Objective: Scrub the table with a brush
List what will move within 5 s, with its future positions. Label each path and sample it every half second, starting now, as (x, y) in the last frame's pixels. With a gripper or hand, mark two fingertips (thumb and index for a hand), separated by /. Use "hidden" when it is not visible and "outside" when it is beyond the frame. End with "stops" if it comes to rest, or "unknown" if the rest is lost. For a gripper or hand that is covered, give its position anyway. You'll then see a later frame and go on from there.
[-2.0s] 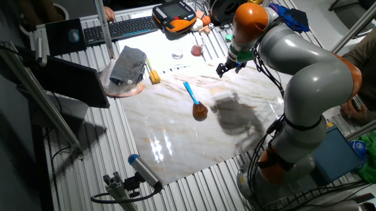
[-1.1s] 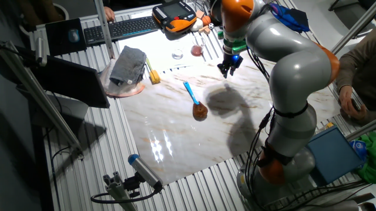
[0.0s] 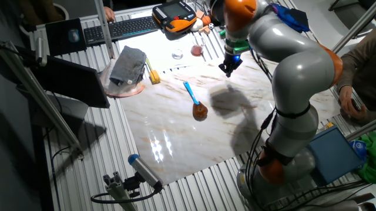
gripper: (227, 76)/(227, 76) (227, 76)/(227, 76) (227, 76)/(227, 76) (215, 78)/(219, 77) (201, 82)/(209, 80) (192, 87)/(200, 85) (190, 92)/(198, 90) (189, 94)/(197, 93) stops

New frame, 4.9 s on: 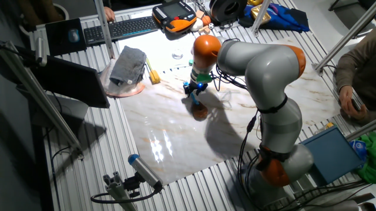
blue-handled scrub brush: (197, 104) (197, 104) (196, 103) (197, 102) (198, 100) (199, 98) (201, 96) (201, 96) (202, 96) (201, 96) (198, 93)
gripper: (189, 95)/(196, 93) (189, 94)/(197, 93) (189, 96)/(195, 95) (190, 95)/(194, 94) (192, 93)/(194, 93) (194, 91)/(196, 90) (196, 88)/(198, 87) (196, 88)/(199, 87) (197, 88)/(199, 87) (197, 88)/(199, 87) (193, 85)/(195, 84)

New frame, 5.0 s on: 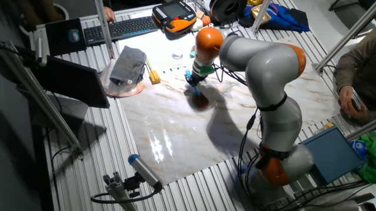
blue-handled scrub brush: (198, 93) (198, 88) (203, 85) (208, 83) (210, 83) (209, 83) (209, 83) (212, 84) (214, 84) (215, 85) (210, 86)
gripper: (193, 84)/(195, 84) (193, 80)/(195, 80) (197, 77)/(198, 76) (202, 75)/(204, 74) (208, 76)/(210, 75) (204, 76)/(206, 75) (204, 76)/(206, 75) (207, 76)/(208, 75) (210, 77)/(212, 76) (210, 78)/(212, 77) (205, 79)/(207, 78)

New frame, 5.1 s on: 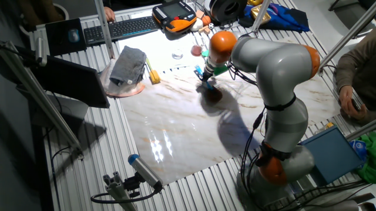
blue-handled scrub brush: (209, 87) (213, 84) (215, 83) (212, 84) (205, 88) (200, 89) (205, 87) (209, 85) (207, 86) stops
gripper: (204, 79)/(206, 79) (208, 78)/(210, 77) (209, 76)/(211, 75) (206, 79)/(208, 78) (199, 81)/(201, 80) (194, 82)/(196, 82) (201, 79)/(203, 78) (206, 76)/(208, 75) (205, 77)/(207, 76) (200, 80)/(202, 79) (199, 81)/(203, 79)

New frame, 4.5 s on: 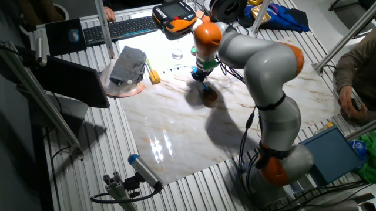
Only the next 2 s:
hand on the left: (113, 21)/(108, 22) (113, 21)/(108, 22) (113, 21)/(108, 22) (113, 21)/(108, 22) (122, 14)/(114, 19)

